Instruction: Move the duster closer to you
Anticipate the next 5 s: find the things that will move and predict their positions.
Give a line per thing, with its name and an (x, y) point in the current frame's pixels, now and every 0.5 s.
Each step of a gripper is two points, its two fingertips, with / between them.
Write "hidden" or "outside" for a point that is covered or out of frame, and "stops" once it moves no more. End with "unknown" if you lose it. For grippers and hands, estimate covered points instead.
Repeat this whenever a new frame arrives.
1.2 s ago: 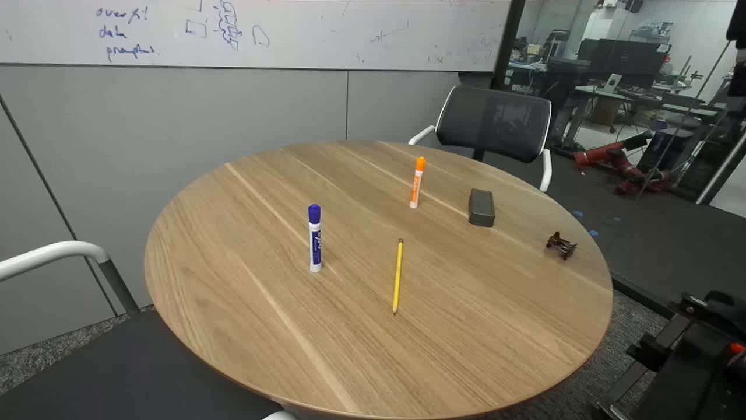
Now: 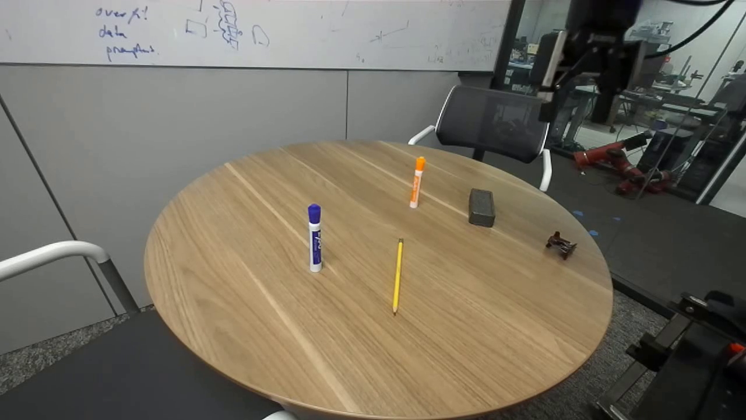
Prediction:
dark grey duster: (481, 208) (481, 208) (481, 208) (481, 208) (481, 208) (481, 207) (483, 200) (499, 174) (491, 180) (496, 216) (519, 254)
gripper: (599, 122)/(550, 123) (542, 155)/(499, 151) (507, 174)/(468, 169) (502, 200)/(462, 198) (507, 207)/(467, 207) (501, 216)/(466, 216) (493, 210)/(470, 210) (510, 177)/(489, 180) (498, 182)/(480, 187) (510, 221)/(495, 229) (541, 276)/(529, 291)

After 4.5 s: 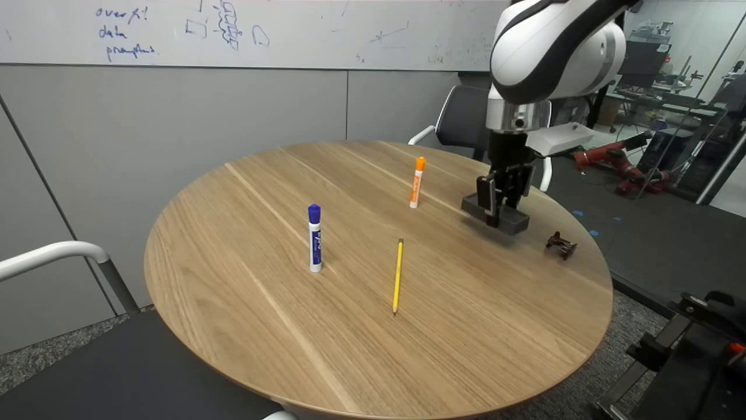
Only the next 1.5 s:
dark grey duster: (494, 213) (517, 251) (540, 289) (562, 324)
gripper: (509, 218)/(493, 226) (539, 272)/(526, 287) (602, 339)/(586, 370) (659, 345)/(635, 390)

